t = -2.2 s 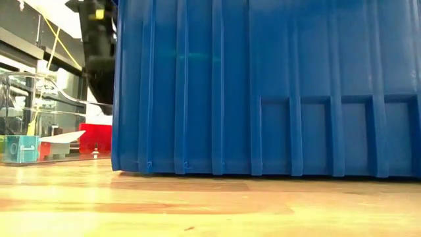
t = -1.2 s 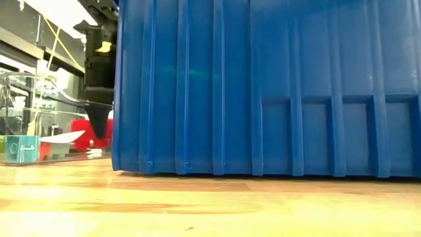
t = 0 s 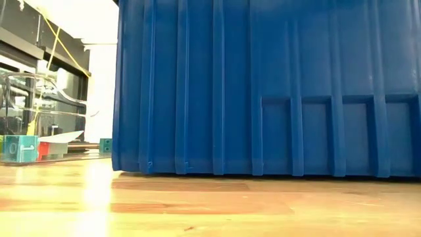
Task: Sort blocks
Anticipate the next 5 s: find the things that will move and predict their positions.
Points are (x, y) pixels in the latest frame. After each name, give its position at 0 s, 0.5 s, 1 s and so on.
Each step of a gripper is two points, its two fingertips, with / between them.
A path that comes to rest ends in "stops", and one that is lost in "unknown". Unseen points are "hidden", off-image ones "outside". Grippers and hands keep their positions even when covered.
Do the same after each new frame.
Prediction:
white paper scrap: (62, 138) (62, 138) (62, 138) (62, 139) (60, 140) (58, 142) (60, 144) (63, 147) (65, 149) stops
pale mint block: (59, 147) (59, 147) (59, 147) (57, 148) (55, 148) (53, 148) (51, 148) (50, 149) stops
black robot gripper: outside outside outside outside outside (36, 139)/(68, 147) (47, 137)/(72, 143) (66, 133)/(80, 135) (80, 130)/(86, 129) (69, 133)/(82, 133) (47, 142)/(65, 145)

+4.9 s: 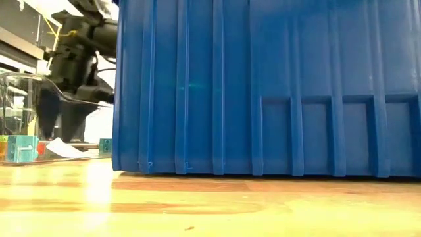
blue plastic bin: (268, 87) (268, 87) (269, 87) (271, 88) (277, 88) (278, 88) (278, 88) (278, 88) (282, 88) (286, 88) (287, 88)
clear plastic container: (60, 124) (70, 122) (80, 121) (83, 122) (83, 122) (76, 121) (73, 121) (70, 122) (73, 122) (78, 122) (78, 122)
white paper scrap: (65, 149) (86, 138) (100, 129) (97, 130) (96, 132) (97, 134) (95, 133) (93, 132) stops
blue numbered block: (22, 149) (75, 149) (109, 149) (114, 149) (114, 149) (103, 149) (96, 149) (90, 149) (90, 149) stops
small orange block: (38, 149) (65, 150) (85, 151) (90, 151) (90, 151) (79, 151) (73, 151) (67, 151) (68, 151) stops
lime green block: (3, 146) (36, 148) (57, 148) (61, 148) (61, 148) (49, 149) (43, 149) (37, 149) (38, 149) (42, 149) (42, 149)
black robot gripper: (47, 139)/(66, 142) (76, 140)/(94, 140) (103, 136)/(120, 134) (114, 136)/(129, 134) (136, 139)/(149, 138) (125, 151)/(141, 147) (125, 144)/(143, 141) (126, 137)/(145, 135) (123, 134)/(142, 134) (116, 136)/(134, 136) (105, 139)/(122, 140)

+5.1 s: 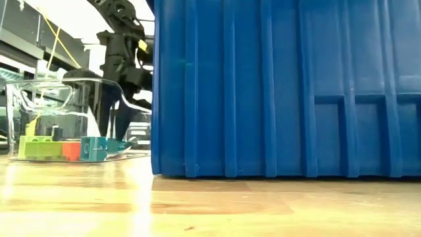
blue plastic bin: (287, 88) (293, 88) (297, 89) (301, 89) stops
clear plastic container: (78, 122) (87, 122) (95, 122) (103, 122) (102, 122) (74, 123) (66, 126) stops
white paper scrap: (94, 129) (115, 153) (122, 154) (129, 155) (124, 155) (77, 154) (47, 150) (70, 123) (125, 75) (180, 32) hidden
teal block: (116, 145) (126, 145) (132, 145) (138, 145) (140, 145) (119, 146) (113, 146) (110, 146) stops
blue numbered block: (93, 149) (95, 149) (102, 149) (108, 149) (103, 149) (53, 149) (10, 148) stops
small orange block: (71, 151) (74, 151) (82, 151) (89, 151) (85, 151) (45, 150) hidden hidden hidden hidden hidden
lime green block: (42, 149) (47, 149) (56, 149) (64, 149) (60, 149) (34, 148) hidden hidden hidden hidden hidden
pale mint block: hidden hidden hidden hidden hidden (38, 148) (29, 145) stops
black robot gripper: (103, 140)/(119, 141) (124, 147)/(140, 147) (128, 144)/(145, 143) (133, 143)/(150, 143) (131, 152)/(149, 153) (92, 150)/(108, 152) (68, 146)/(74, 149) (81, 116)/(84, 117) (129, 66)/(132, 66) (180, 25)/(184, 24) outside

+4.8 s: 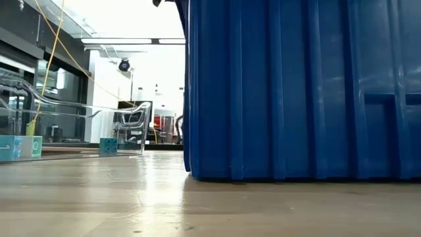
teal block: (109, 146) (109, 146) (109, 146) (109, 146) (109, 146) (109, 146) (109, 147) (114, 146) (119, 136) hidden hidden
blue numbered block: (8, 148) (8, 148) (8, 148) (8, 148) (8, 148) (8, 148) (8, 148) (19, 148) stops
pale mint block: (31, 146) (31, 146) (31, 146) (31, 146) (31, 146) (31, 146) (31, 146) (40, 146) (44, 146) stops
black robot gripper: outside outside (210, 53)/(215, 47) (202, 77)/(208, 73) (156, 64)/(162, 60) (103, 85)/(105, 80) (107, 134)/(102, 130) (116, 147)/(110, 143) (122, 137)/(117, 134) outside outside

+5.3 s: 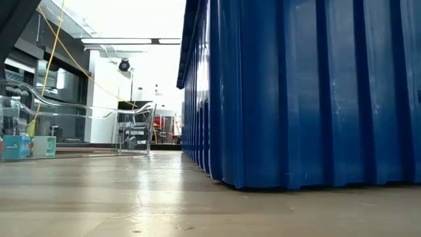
clear plastic container: (71, 126) (71, 126) (71, 126) (71, 126) (73, 127) (77, 127) (94, 127) (113, 128) stops
blue numbered block: (17, 147) (17, 147) (17, 147) (17, 147) (15, 147) (18, 147) (41, 147) (68, 147) stops
small orange block: (1, 149) (1, 149) (1, 149) (1, 149) hidden hidden hidden (55, 149) stops
lime green block: hidden hidden hidden hidden hidden hidden hidden (99, 147) (100, 147) (100, 147) (114, 114)
pale mint block: (44, 146) (44, 146) (44, 146) (44, 146) (46, 146) (53, 146) (76, 145) (103, 147) (111, 147) stops
black robot gripper: outside outside (82, 105)/(88, 103) (71, 142)/(74, 140) (58, 139)/(62, 137) (52, 136)/(56, 134) (71, 132)/(75, 130) (89, 126)/(95, 123) (104, 130)/(111, 130) (101, 142)/(102, 140) (116, 116)/(112, 114)

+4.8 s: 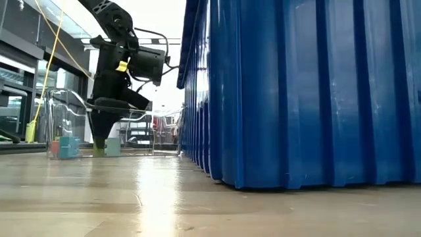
clear plastic container: (113, 128) (113, 128) (113, 128) (113, 128) (113, 128) (106, 126) (102, 124) stops
lime green block: (99, 147) (137, 65) hidden hidden hidden hidden hidden hidden hidden hidden hidden
pale mint block: (112, 147) (112, 147) (112, 147) (112, 147) (112, 147) (111, 147) (110, 147) (112, 134) (160, 58) hidden hidden
black robot gripper: (100, 149)/(97, 146) (139, 68)/(135, 65) outside outside (112, 101)/(134, 85) (98, 135)/(130, 129) (92, 153)/(123, 147) (107, 135)/(124, 136) (155, 58)/(164, 53) outside outside

